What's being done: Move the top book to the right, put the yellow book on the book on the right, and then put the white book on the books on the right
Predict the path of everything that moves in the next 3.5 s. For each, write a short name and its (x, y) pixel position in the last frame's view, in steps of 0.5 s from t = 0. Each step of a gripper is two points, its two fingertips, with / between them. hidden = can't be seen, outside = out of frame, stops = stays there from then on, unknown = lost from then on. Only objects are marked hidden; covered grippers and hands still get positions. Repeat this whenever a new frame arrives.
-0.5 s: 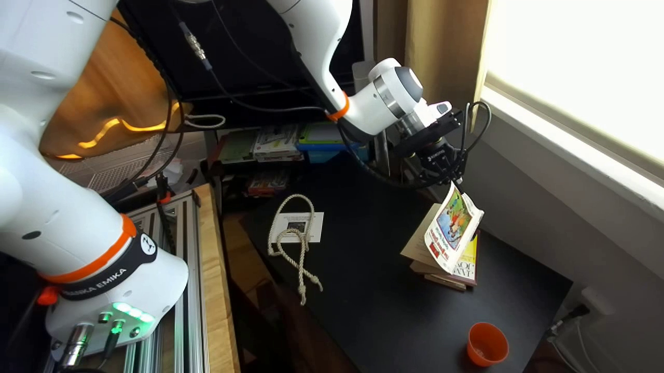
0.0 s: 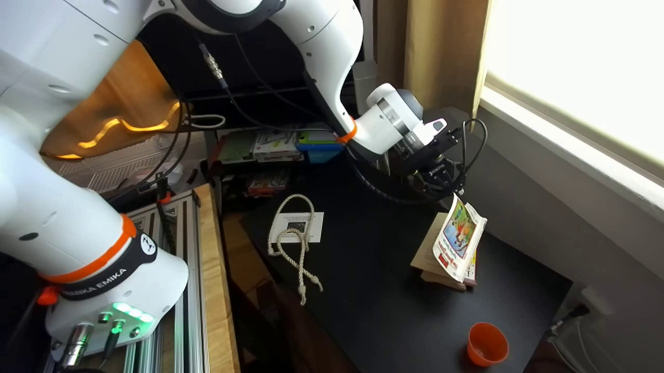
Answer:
gripper: (466, 202)/(466, 202) (466, 201)/(466, 202) (461, 210)/(461, 210) (462, 211)/(459, 213) (468, 206)/(450, 216) (466, 197)/(438, 208) (461, 192)/(429, 195) (453, 186)/(419, 185)

